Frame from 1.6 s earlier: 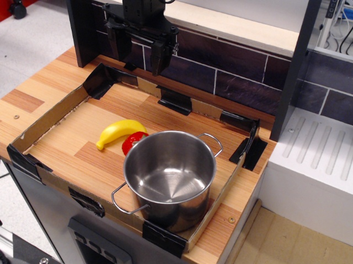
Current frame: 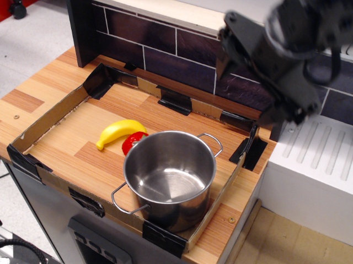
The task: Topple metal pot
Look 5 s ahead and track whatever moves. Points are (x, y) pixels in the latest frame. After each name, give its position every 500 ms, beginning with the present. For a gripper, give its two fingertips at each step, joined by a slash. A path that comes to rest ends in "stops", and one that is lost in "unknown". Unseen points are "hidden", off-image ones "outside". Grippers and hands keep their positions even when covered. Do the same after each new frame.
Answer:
metal pot: (170, 180) (170, 180) (170, 180) (170, 180) (170, 180) (168, 179) (163, 177) (163, 174) (163, 172) (159, 171) (155, 169)
black robot gripper: (219, 79)/(260, 123) (233, 106)/(268, 151) (218, 124)/(250, 165) (201, 132)/(227, 171) (191, 128)/(216, 165) (184, 124)/(205, 153) (186, 128)/(196, 137) (190, 128)/(200, 138) (196, 130)/(208, 137) (194, 130)/(217, 136) (191, 130)/(225, 136)

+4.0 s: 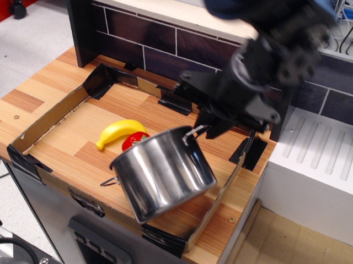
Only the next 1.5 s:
metal pot: (163, 172) (159, 171) (155, 169) (152, 168)
black robot gripper: (196, 130)/(208, 137) (194, 130)/(217, 136) (191, 130)/(225, 136) (190, 130)/(232, 135)

